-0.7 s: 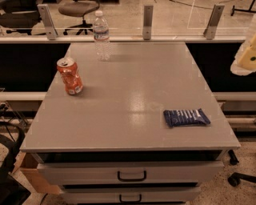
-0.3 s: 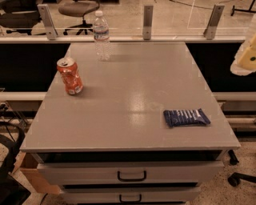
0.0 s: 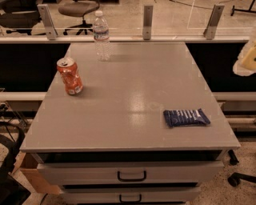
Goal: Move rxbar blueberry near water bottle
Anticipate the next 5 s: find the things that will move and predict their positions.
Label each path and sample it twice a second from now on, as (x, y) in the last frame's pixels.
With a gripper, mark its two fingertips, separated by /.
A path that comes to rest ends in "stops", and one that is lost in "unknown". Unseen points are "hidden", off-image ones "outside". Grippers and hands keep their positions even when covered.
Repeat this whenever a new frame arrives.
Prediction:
robot gripper: (240, 73)/(236, 69) outside outside (232, 113)/(229, 55) (223, 118)/(221, 63) (217, 122)/(214, 71) (215, 125)/(209, 79) (212, 129)/(203, 85) (210, 134)/(200, 90) (201, 137)/(192, 93) (196, 135)/(189, 94)

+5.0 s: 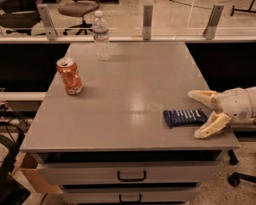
dark blue rxbar blueberry: (186, 118) (185, 113) (185, 112) (187, 106) (180, 88) (170, 64) (159, 39) (151, 38) (142, 41) (132, 46) (126, 51)
robot gripper: (196, 135)/(189, 94) (189, 122)/(186, 101) (187, 117)/(185, 103) (188, 112)/(187, 98) (182, 93)/(181, 81) (172, 67)/(171, 59) (162, 41)/(161, 36) (153, 40)/(152, 35) (145, 43)/(144, 38) (134, 48)/(134, 43) (129, 53)/(129, 49)

